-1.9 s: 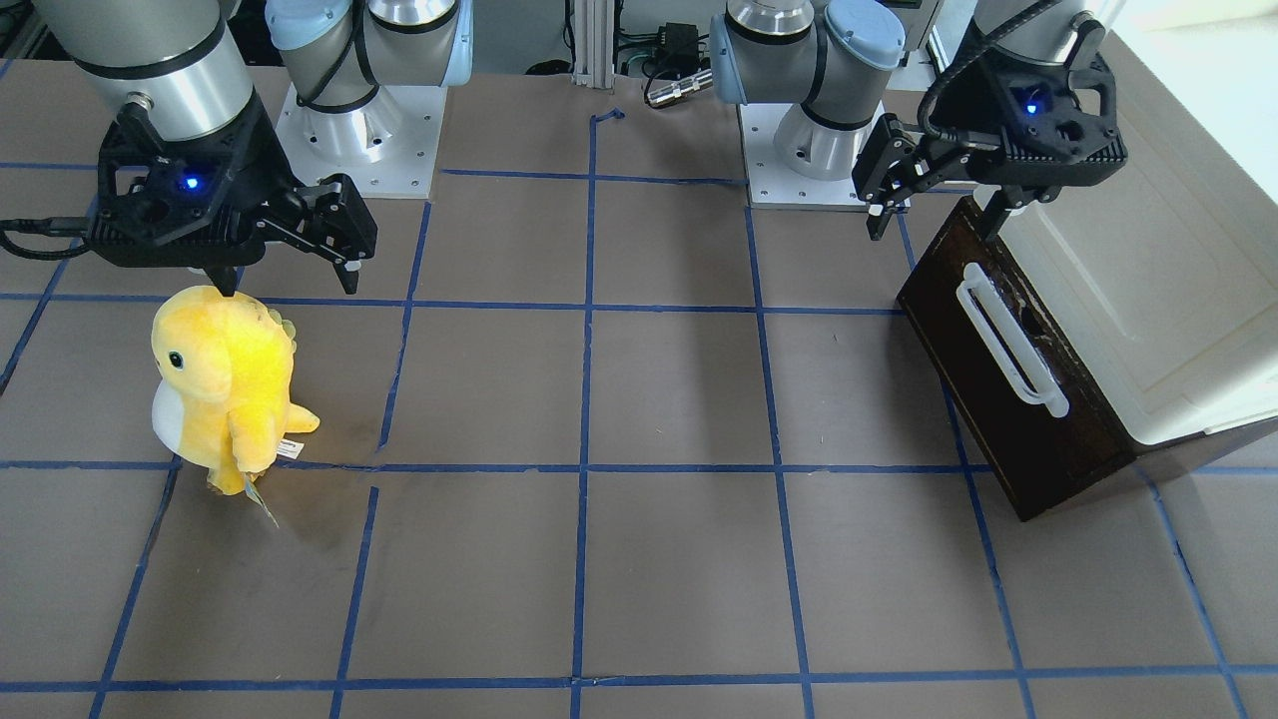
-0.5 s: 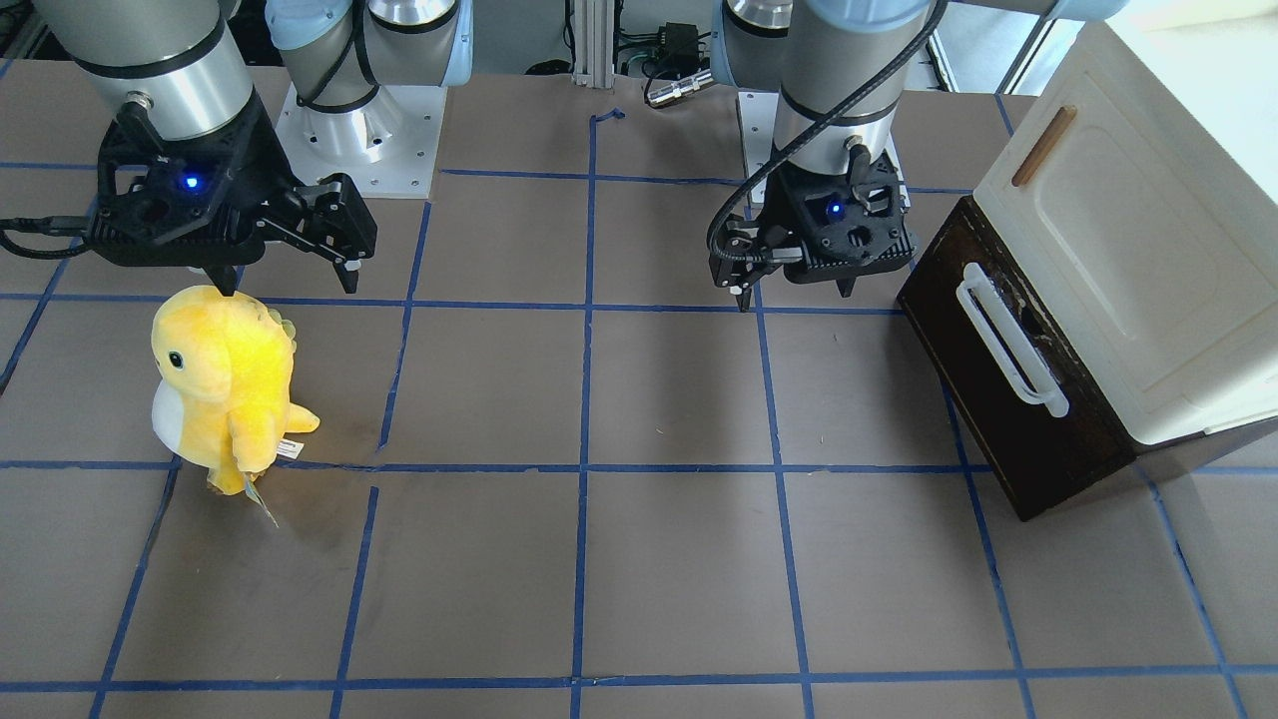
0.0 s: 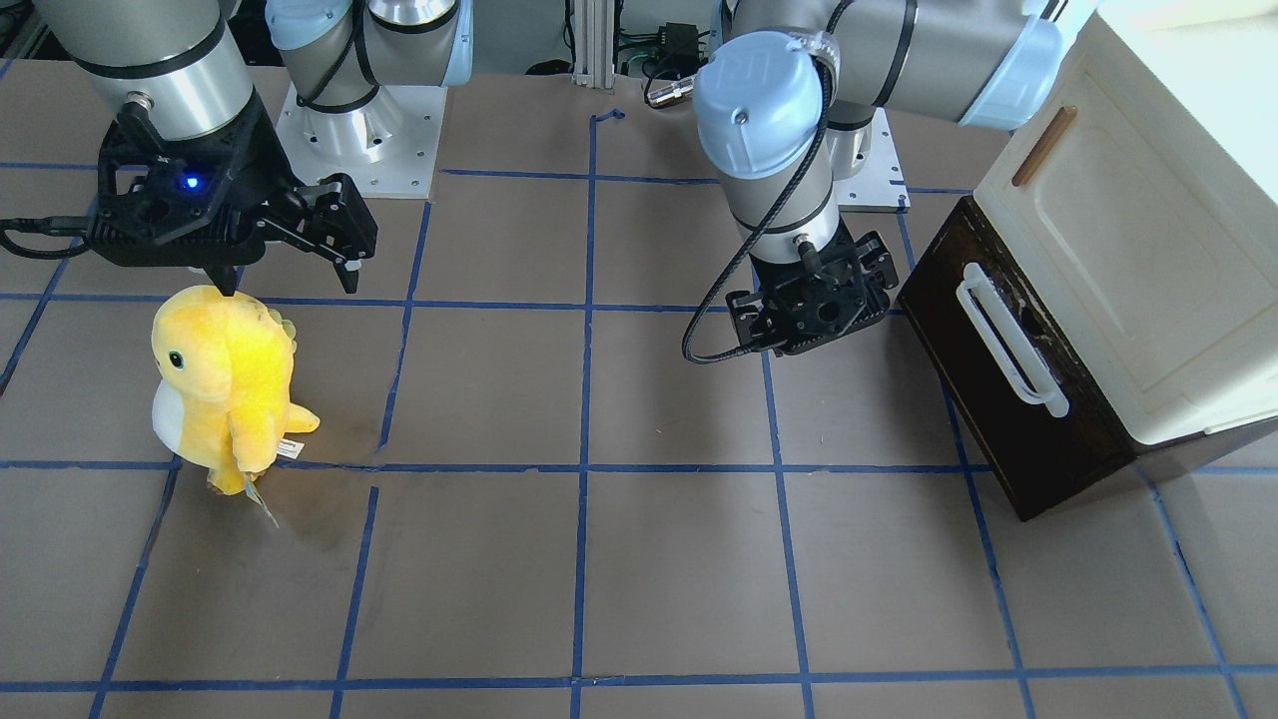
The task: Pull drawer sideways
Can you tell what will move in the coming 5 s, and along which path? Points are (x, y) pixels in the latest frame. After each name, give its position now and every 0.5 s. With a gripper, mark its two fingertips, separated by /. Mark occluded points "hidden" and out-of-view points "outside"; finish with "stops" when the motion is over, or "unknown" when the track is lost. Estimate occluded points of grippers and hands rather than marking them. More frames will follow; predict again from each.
robot's left gripper: (863, 314)/(782, 348) (912, 318)/(839, 352) (983, 303)/(916, 335) (1011, 309)/(946, 338) (1020, 325)/(958, 352) (1028, 327)/(968, 353) (1026, 331)/(972, 354) (1023, 334)/(976, 353) stops

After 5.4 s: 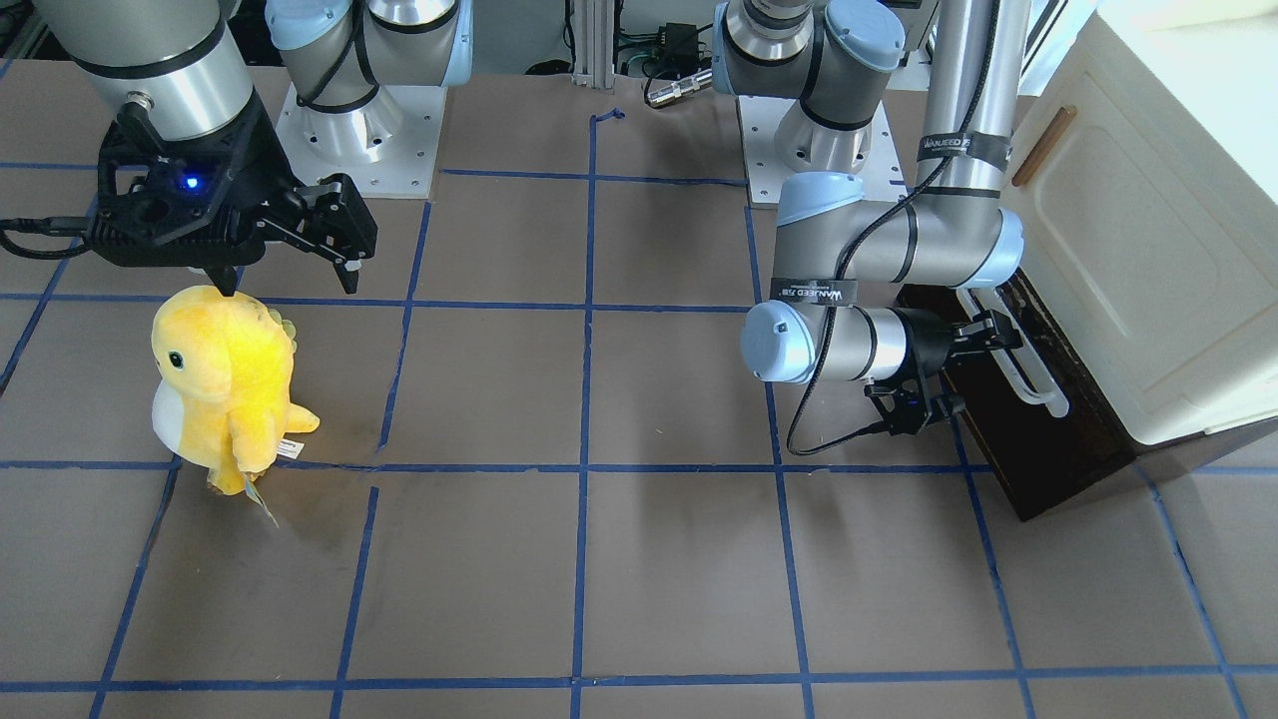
robot's left gripper: (1018, 338)/(987, 350) (1018, 338)/(989, 350) (1017, 338)/(990, 349) (1014, 339)/(990, 348) (1014, 339)/(992, 348) (1012, 340)/(994, 347) (1011, 341)/(996, 347) (1010, 343)/(995, 349) (1009, 349)/(994, 355) (998, 350)/(983, 356) (978, 354)/(963, 360)

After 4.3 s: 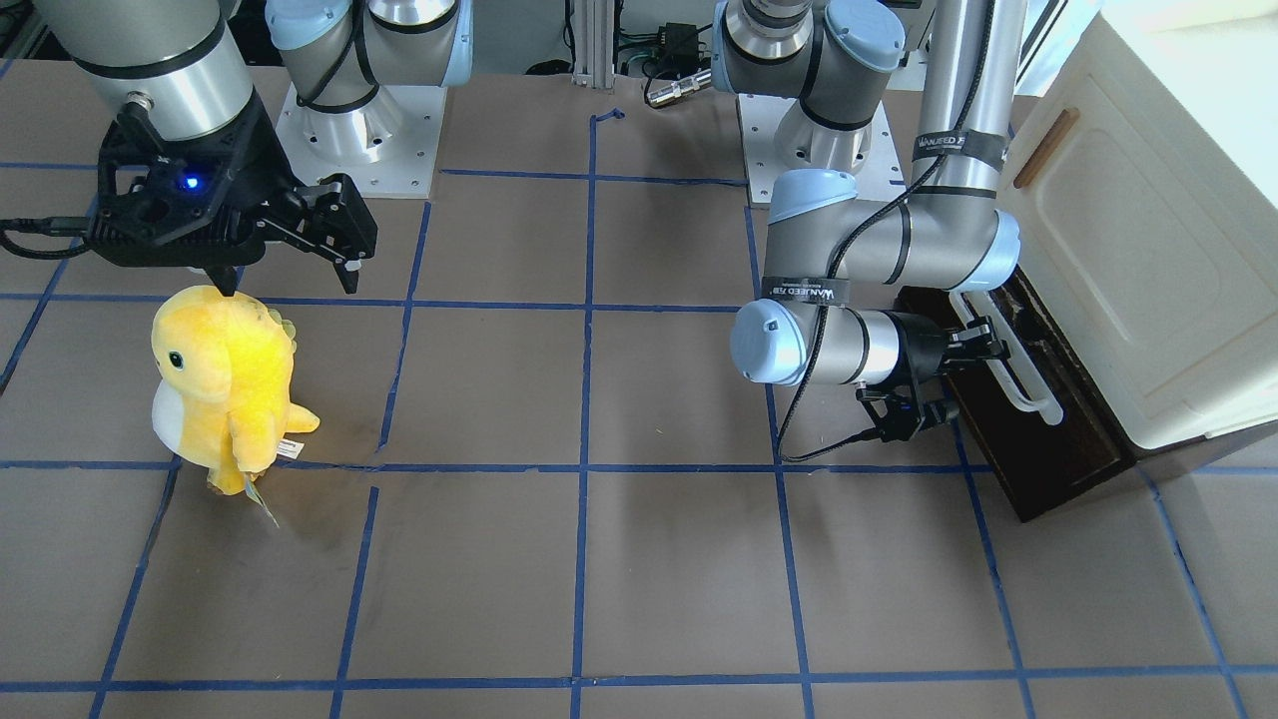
dark wooden drawer with white handle: (1078, 346) (1069, 348) (1059, 350) (1037, 354) (1017, 358) (1011, 360) stops
robot's left gripper: (1005, 350)/(990, 356) (988, 352)/(973, 358) (966, 356)/(951, 362) (945, 358)/(931, 364) (939, 363)/(924, 369) (932, 366)/(917, 371) (941, 362)/(906, 375) (942, 365)/(872, 389) (890, 375)/(799, 392) (840, 321)/(742, 322) (865, 256)/(767, 255)

